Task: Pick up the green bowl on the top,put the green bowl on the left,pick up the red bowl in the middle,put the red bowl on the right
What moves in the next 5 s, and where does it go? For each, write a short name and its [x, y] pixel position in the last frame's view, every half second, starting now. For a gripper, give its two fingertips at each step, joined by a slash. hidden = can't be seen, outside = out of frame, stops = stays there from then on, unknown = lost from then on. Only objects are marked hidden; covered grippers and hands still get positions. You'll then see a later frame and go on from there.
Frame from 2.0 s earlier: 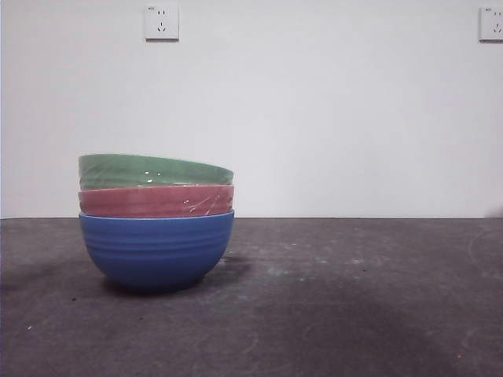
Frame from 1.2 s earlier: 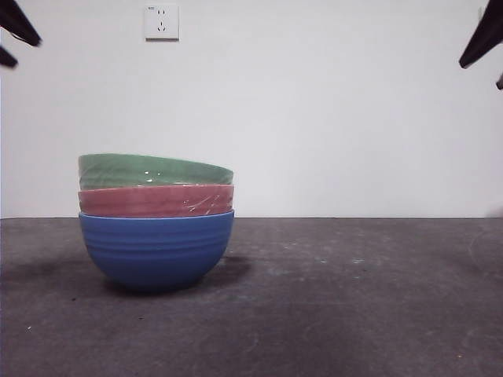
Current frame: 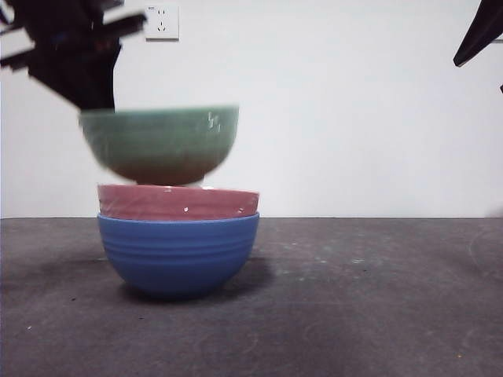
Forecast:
green bowl: [160, 146] [225, 16] [317, 146] [319, 289] [322, 297] stops
red bowl: [178, 225] [178, 225] [178, 225] [177, 225] [175, 225] [174, 225] [175, 221] [221, 180] [417, 81] [338, 226] [327, 235]
left gripper: [102, 122]/[107, 122] outside [224, 104]/[230, 101] [240, 228]/[247, 225] outside outside outside outside outside outside outside
right gripper: [456, 64]/[501, 90] [454, 60]/[499, 86] [454, 60]/[499, 86] [419, 48]/[462, 77] [329, 16]/[365, 54] [188, 83]/[231, 110] [112, 195]/[145, 197] [170, 148]/[176, 149] [362, 55]/[368, 55] [287, 198]/[293, 198] [266, 140]/[299, 143]

